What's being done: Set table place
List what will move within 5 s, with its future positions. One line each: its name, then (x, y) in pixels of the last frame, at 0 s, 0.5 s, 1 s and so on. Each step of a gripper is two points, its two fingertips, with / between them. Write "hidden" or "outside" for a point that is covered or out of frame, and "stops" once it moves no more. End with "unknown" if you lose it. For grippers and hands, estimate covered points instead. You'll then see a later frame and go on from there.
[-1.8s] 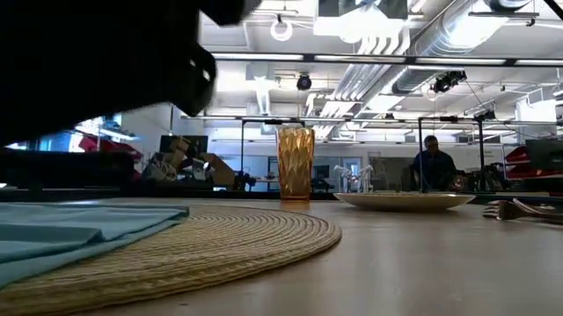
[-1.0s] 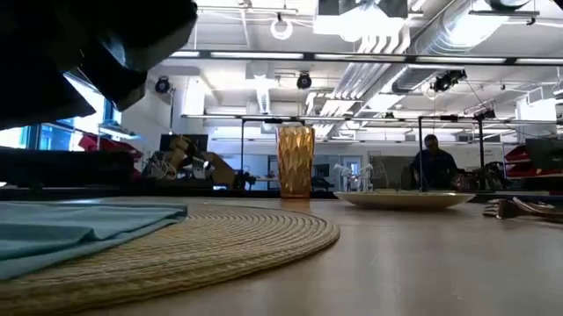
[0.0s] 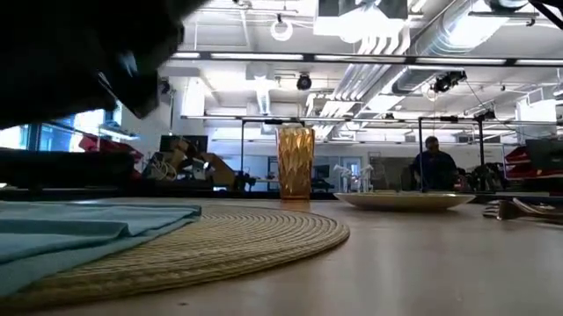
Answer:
teal cloth napkin: (70, 235) (70, 233) (70, 235) (77, 209) (84, 221) (63, 223) (65, 228) (67, 232) (67, 232) stops

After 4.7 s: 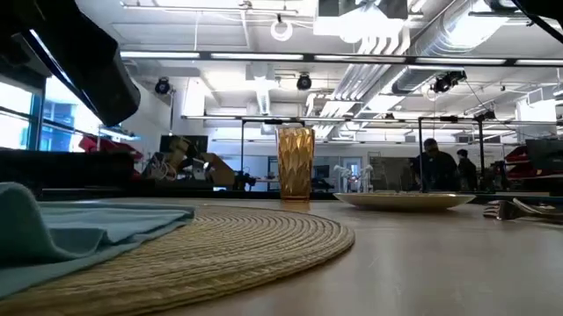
teal cloth napkin: (63, 234) (63, 234) (62, 234) (62, 233) (61, 233) (60, 235) (76, 232) (102, 227) (105, 226) (103, 226) (103, 219)
round woven placemat: (158, 252) (153, 253) (148, 254) (145, 255) (145, 255) (145, 255) (145, 242) (144, 221) stops
right gripper: outside outside outside (54, 144)/(73, 187) (120, 171)/(152, 190) (105, 209)/(141, 218) (125, 205)/(158, 210) (184, 186)/(203, 194) (222, 225)/(248, 237) (201, 228)/(232, 242) (192, 222)/(207, 223)

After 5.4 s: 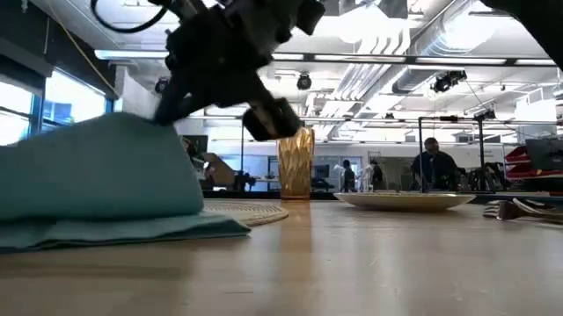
teal cloth napkin: (106, 187) (100, 183) (99, 181) (99, 180) (100, 183) (99, 181) (95, 170) (95, 167) (99, 167) (95, 166) (96, 163)
left gripper: outside outside outside outside outside outside (6, 78)/(11, 72) (20, 83)/(25, 79) (35, 91)/(41, 88) (11, 90)/(17, 87) outside
right gripper: (156, 121)/(163, 124) (139, 114)/(144, 118) (136, 112)/(142, 117) (136, 114)/(142, 118) (143, 118)/(150, 123) (144, 114)/(151, 119) (148, 98)/(154, 102) (163, 99)/(168, 102) (167, 96)/(173, 100) (173, 113)/(179, 116) (198, 121)/(206, 123)

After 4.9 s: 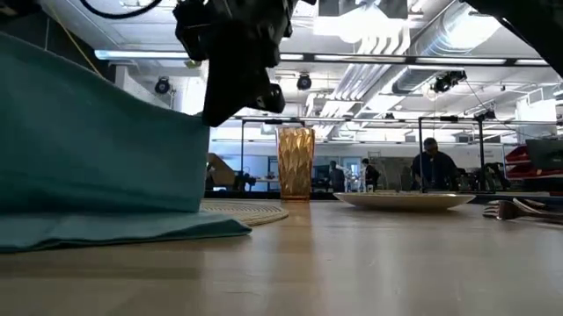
teal cloth napkin: (97, 162) (95, 167) (96, 167) (96, 168) (96, 174) (94, 194) (95, 191) (94, 204) (97, 214) (106, 218) (106, 218)
left gripper: outside (20, 68)/(26, 63) (27, 81)/(34, 77) (35, 95)/(41, 91) (33, 117)/(38, 113) (1, 163)/(3, 160) outside outside outside outside outside
right gripper: (205, 124)/(213, 126) (172, 112)/(179, 115) (176, 111)/(183, 113) (181, 109)/(187, 112) (186, 118)/(192, 121) (196, 158)/(205, 161) (222, 169)/(231, 171) (235, 204)/(245, 206) (240, 219)/(250, 220) (273, 201)/(288, 210) (183, 190)/(200, 196)

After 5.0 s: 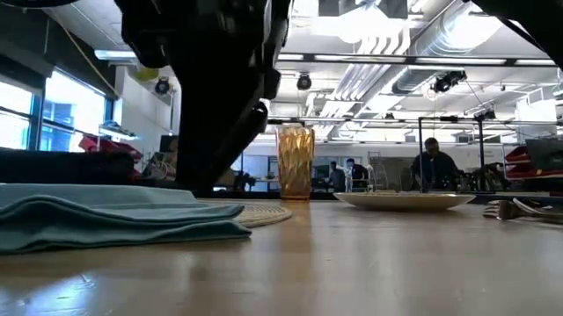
right gripper: (183, 190)/(200, 196) (218, 169)/(236, 186) (230, 173)/(257, 197) (226, 191)/(262, 216) (212, 197)/(250, 217) (201, 201)/(242, 219) (197, 202)/(241, 222) (199, 199)/(237, 217) (211, 192)/(228, 198) (195, 187)/(227, 197) (188, 180)/(227, 200)

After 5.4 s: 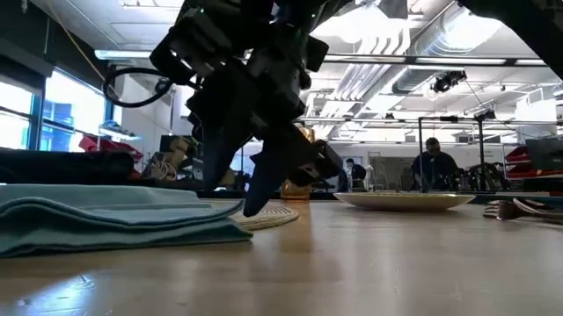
teal cloth napkin: (106, 219) (110, 213) (115, 207) (120, 202) (119, 199) (102, 181) (91, 168) (90, 167) (90, 165) (88, 160) (87, 154)
right gripper: (208, 190)/(248, 216) (189, 167)/(218, 187) (170, 145)/(188, 159) (150, 123)/(158, 130) (153, 116)/(160, 123) (114, 76)/(118, 84) (89, 52)/(91, 60) (90, 50)/(92, 59) (91, 48)/(93, 57) (95, 40)/(98, 49) (99, 32)/(103, 41)

